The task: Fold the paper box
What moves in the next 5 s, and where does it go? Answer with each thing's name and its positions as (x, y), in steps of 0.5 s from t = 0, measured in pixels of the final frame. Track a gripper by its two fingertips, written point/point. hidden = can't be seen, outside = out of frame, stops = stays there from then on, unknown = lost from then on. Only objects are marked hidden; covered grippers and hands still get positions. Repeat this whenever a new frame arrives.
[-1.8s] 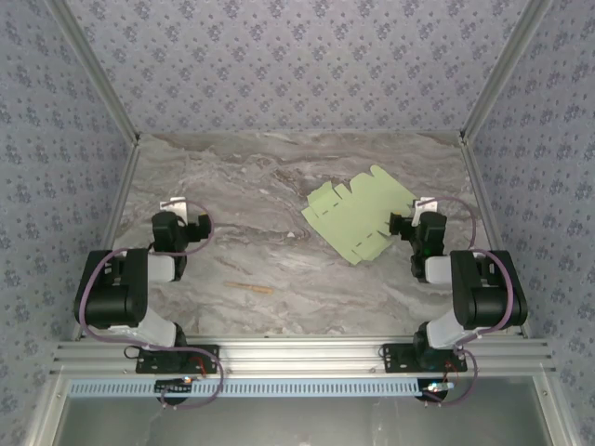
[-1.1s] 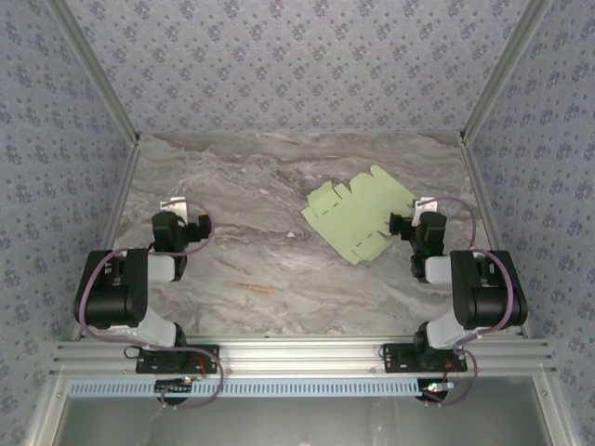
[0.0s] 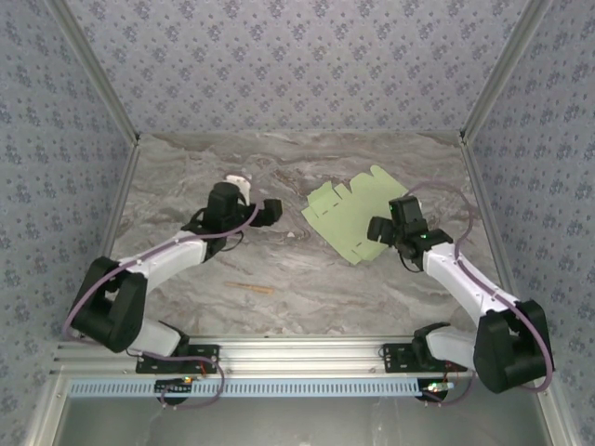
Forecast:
light green paper box: (359, 215) (344, 223) (322, 224) (299, 225) (293, 228) (297, 231) (298, 222) (297, 207) (302, 191) (304, 186) (308, 195)
robot's left gripper: (249, 201)/(276, 202) (249, 205)/(276, 205) (273, 153)/(294, 175) (281, 157)/(288, 190) (292, 173)/(292, 198) (291, 191)/(290, 203) (292, 190)/(292, 198) (286, 181)/(286, 181) (273, 165)/(273, 165) stops
robot's right gripper: (376, 227)/(407, 235) (383, 244)/(383, 244) (348, 193)/(348, 193) (340, 202)/(341, 201) (338, 201)/(338, 201) (344, 197)/(344, 196) (344, 196)/(344, 195) (344, 191)/(362, 164) (354, 190)/(371, 176) (355, 180)/(359, 175) (355, 174)/(355, 174)

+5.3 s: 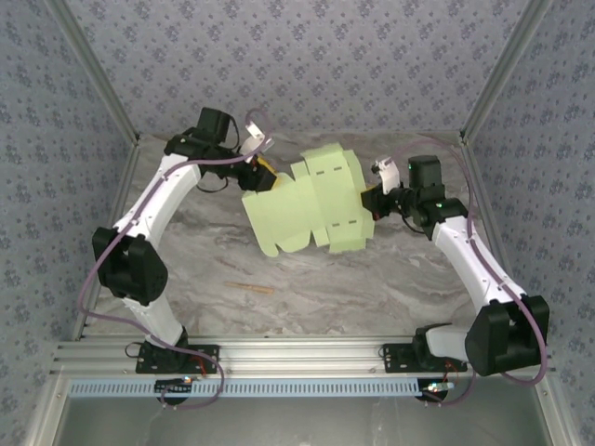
light green paper box: (311, 202) (326, 231) (335, 254) (336, 255) (334, 249) (331, 242) (326, 242) (325, 244) (325, 243) (321, 242) (318, 240)
robot's left gripper: (272, 174)/(278, 181) (266, 182)/(278, 187) (268, 212)/(281, 213) (267, 223)/(280, 224) (266, 222)/(279, 223) (268, 224)/(281, 224) (316, 228)/(321, 228) (324, 237)/(325, 237) (325, 243)/(325, 243) (325, 239)/(325, 239) (325, 236)/(327, 235)
robot's right gripper: (360, 195)/(360, 195) (366, 216)/(366, 216) (358, 217)/(358, 217) (347, 216)/(347, 215) (346, 215)/(347, 215) (352, 212)/(353, 211) (362, 223)/(363, 222) (362, 223)/(363, 222) (362, 223)/(363, 222) (348, 218)/(349, 217) (338, 216)/(339, 216)

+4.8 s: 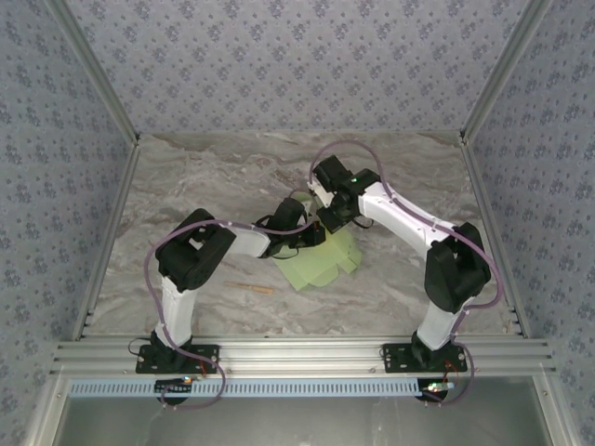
light green paper box: (316, 242) (320, 238) (332, 239) stops
robot's left gripper: (326, 236)/(326, 236) (316, 234)/(321, 233) (299, 235)/(307, 233) (273, 218)/(282, 214) (275, 203)/(285, 201) (295, 188)/(303, 185) (306, 190)/(312, 187) (313, 195)/(320, 192) (313, 200)/(322, 197) (317, 196)/(325, 191) (315, 194)/(325, 189)
robot's right gripper: (333, 220)/(334, 220) (340, 205)/(341, 205) (346, 200)/(347, 199) (342, 199)/(342, 198) (353, 197)/(353, 196) (349, 203)/(349, 202) stops

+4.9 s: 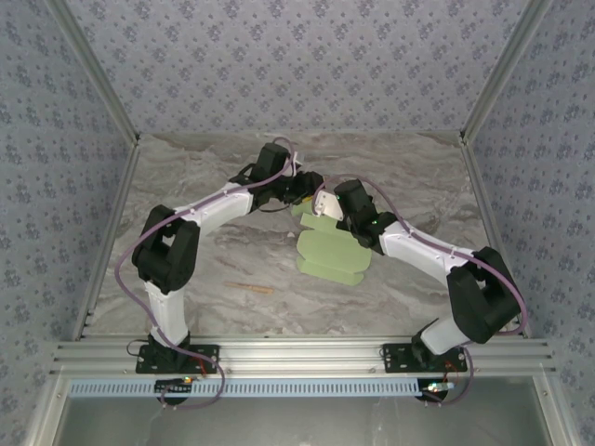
light green paper box: (337, 238) (337, 238) (334, 238) (332, 237) (329, 237) (327, 235) (326, 235) (324, 237) (337, 230) (334, 233) (332, 235)
robot's left gripper: (317, 194)/(326, 188) (316, 196)/(325, 190) (315, 193)/(324, 187) (317, 190)/(325, 183) (315, 190)/(321, 182) (317, 190)/(321, 184) (323, 188)/(325, 184) (323, 188)/(326, 184) (294, 208)/(303, 205) (300, 220)/(310, 222) (308, 212)/(317, 215)
robot's right gripper: (348, 202)/(348, 201) (348, 203)/(348, 202) (348, 202)/(348, 202) (349, 200)/(349, 200) (348, 200)/(348, 200) (347, 199)/(348, 198) (348, 199)/(348, 198) (348, 200)/(348, 200) (359, 199)/(360, 199) (357, 203)/(357, 203) (354, 204)/(355, 204)

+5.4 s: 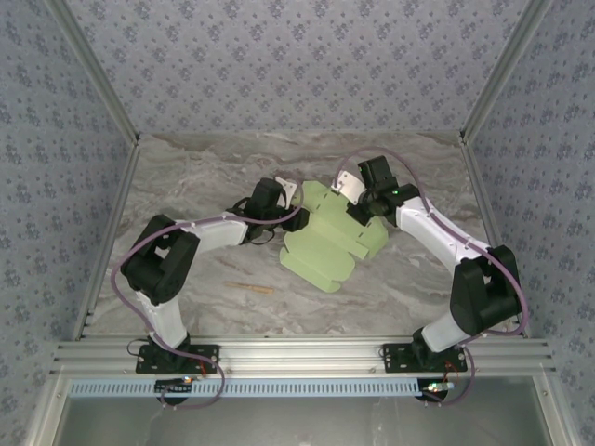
light green paper box: (331, 235) (333, 236) (334, 234) (333, 234) (334, 233) (336, 234) (338, 234) (339, 230) (337, 225) stops
robot's left gripper: (294, 212)/(307, 215) (299, 211)/(310, 214) (308, 216)/(317, 220) (311, 219)/(321, 223) (308, 217)/(320, 221) (292, 217)/(304, 220) (292, 206)/(304, 209) (270, 207)/(282, 207) (272, 204)/(283, 204) (281, 210)/(290, 213) (289, 210)/(297, 215)
robot's right gripper: (353, 203)/(354, 203) (354, 204)/(354, 204) (355, 199)/(355, 198) (354, 200)/(355, 199) (356, 200)/(357, 199) (354, 200)/(355, 200) (349, 197)/(349, 197) (337, 197)/(337, 197) (331, 194)/(331, 193) (334, 191)/(334, 191) (335, 190)/(335, 190)

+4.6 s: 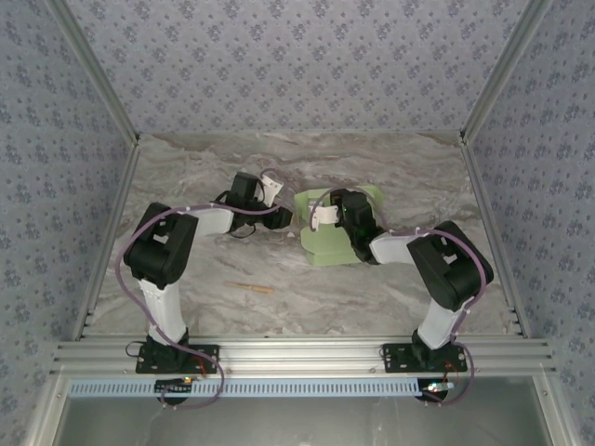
light green paper box: (340, 224) (341, 225) (342, 226) (343, 225) (343, 224) (343, 223) (342, 223) (341, 222) (339, 222) (334, 222) (328, 221)
robot's left gripper: (283, 212)/(292, 216) (292, 210)/(299, 215) (299, 209)/(305, 214) (306, 208)/(311, 213) (309, 205)/(317, 210) (309, 204)/(317, 210) (307, 202)/(316, 206) (309, 201)/(317, 205) (309, 201)/(317, 204) (308, 199)/(313, 199) (306, 198)/(308, 198)

